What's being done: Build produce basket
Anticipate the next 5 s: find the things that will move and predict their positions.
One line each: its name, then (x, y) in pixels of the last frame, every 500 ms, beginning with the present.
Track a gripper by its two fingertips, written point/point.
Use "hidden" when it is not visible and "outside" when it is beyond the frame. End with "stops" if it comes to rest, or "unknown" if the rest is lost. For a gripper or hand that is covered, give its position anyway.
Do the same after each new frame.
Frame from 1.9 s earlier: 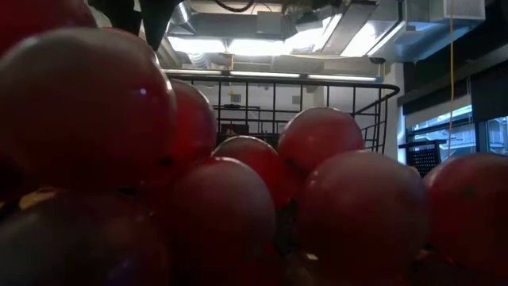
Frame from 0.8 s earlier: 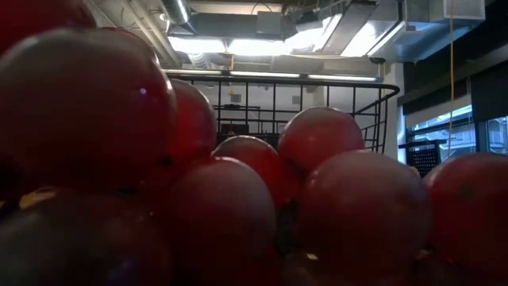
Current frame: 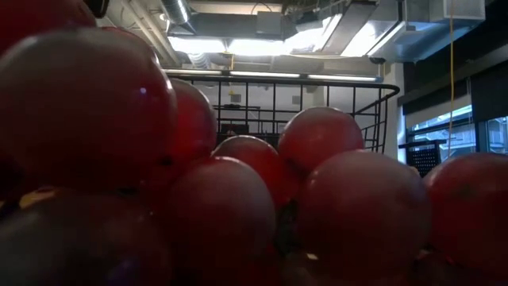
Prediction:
yellow lemon: hidden hidden hidden hidden hidden hidden hidden (202, 25) (240, 115) (242, 133) hidden
robot's left gripper: outside outside (7, 199)/outside (24, 203)/(10, 183) outside outside (28, 46)/outside (218, 42)/(228, 22) (256, 121)/(266, 110) (252, 142)/(267, 130) (252, 142)/(268, 130)

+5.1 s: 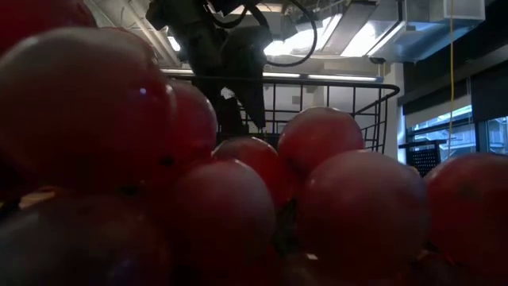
robot's left gripper: (252, 140)/(268, 127) (253, 65)/(264, 42) (207, 46)/(214, 24) (197, 47)/(203, 24) (197, 47)/(204, 24) (196, 44)/(200, 20) (197, 43)/(200, 19) (199, 30)/(195, 3) (197, 24)/outside stops

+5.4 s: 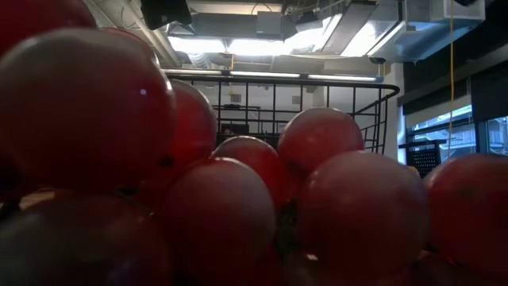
brown potato: hidden hidden (343, 116) (343, 139) hidden hidden hidden hidden hidden hidden hidden
robot's left gripper: (196, 22)/outside (196, 22)/outside (198, 26)/outside (200, 30)/(198, 4) (199, 30)/(198, 5) (150, 69)/(164, 53) (79, 104)/(105, 98) (54, 158)/(84, 158) (53, 181)/(83, 180) (57, 184)/(70, 185) (55, 170)/(62, 171)
robot's right gripper: outside (380, 21)/(380, 22) (311, 87)/(311, 88) (304, 125)/(306, 127) (295, 122)/(300, 127) (278, 52)/(282, 62) outside stops

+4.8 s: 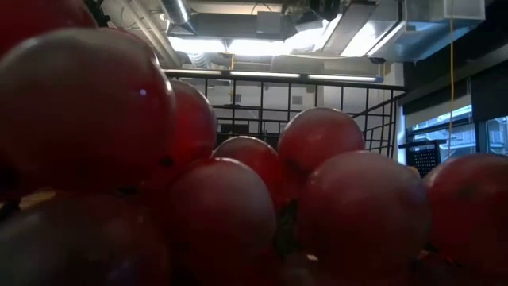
carrot with green leaves: hidden hidden (140, 33) (230, 3) (283, 64) (307, 100) (310, 114) (311, 119) (310, 146) stops
robot's left gripper: (58, 183)/(65, 183) (57, 117)/(63, 118) (131, 42)/(136, 40) (231, 15)/(234, 9) (283, 74)/(286, 71) (295, 131)/(297, 127) (294, 131)/(296, 126) (296, 129)/(297, 123) (294, 132)/(299, 125) (288, 101)/(294, 93) (243, 56)/(252, 45)

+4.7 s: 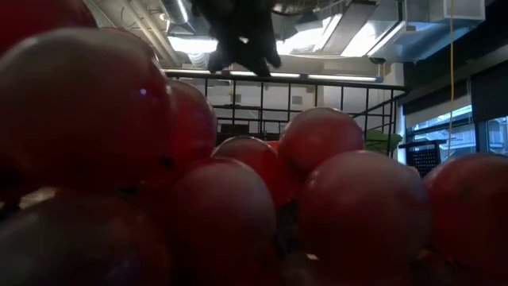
robot's left gripper: (275, 79)/(282, 69) (207, 56)/(217, 47) (129, 60)/(144, 54) (47, 49)/(65, 49) outside outside outside outside outside outside (75, 12)/(75, 12)
robot's right gripper: outside outside outside/(420, 1) outside outside outside/(364, 1) outside outside outside outside/(359, 1) outside/(356, 6)

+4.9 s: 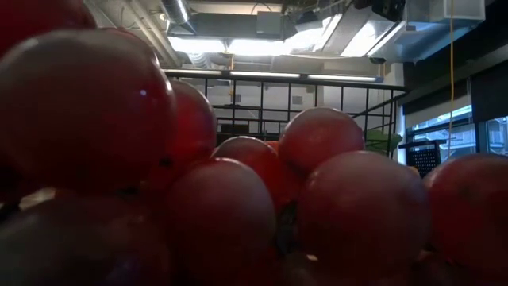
cluster of small orange fruits: hidden (202, 41) (227, 112) (226, 139) (227, 145) stops
robot's left gripper: (25, 33)/(25, 32) (191, 25)/(191, 25) (228, 102)/(228, 102) (215, 121)/(215, 121) (213, 122)/(216, 120) (200, 84)/(205, 82) (145, 88)/(151, 88) (130, 99)/(135, 101) (134, 104)/(136, 103) (116, 124)/(116, 123) (112, 145)/(111, 145)
robot's right gripper: outside/(356, 6) (349, 11)/(350, 18) (349, 11)/(350, 18) (349, 11)/(350, 18) (349, 11)/(350, 18) (355, 4)/(355, 12) (357, 3)/(356, 11) (386, 34)/(386, 40) (382, 39)/(384, 45) stops

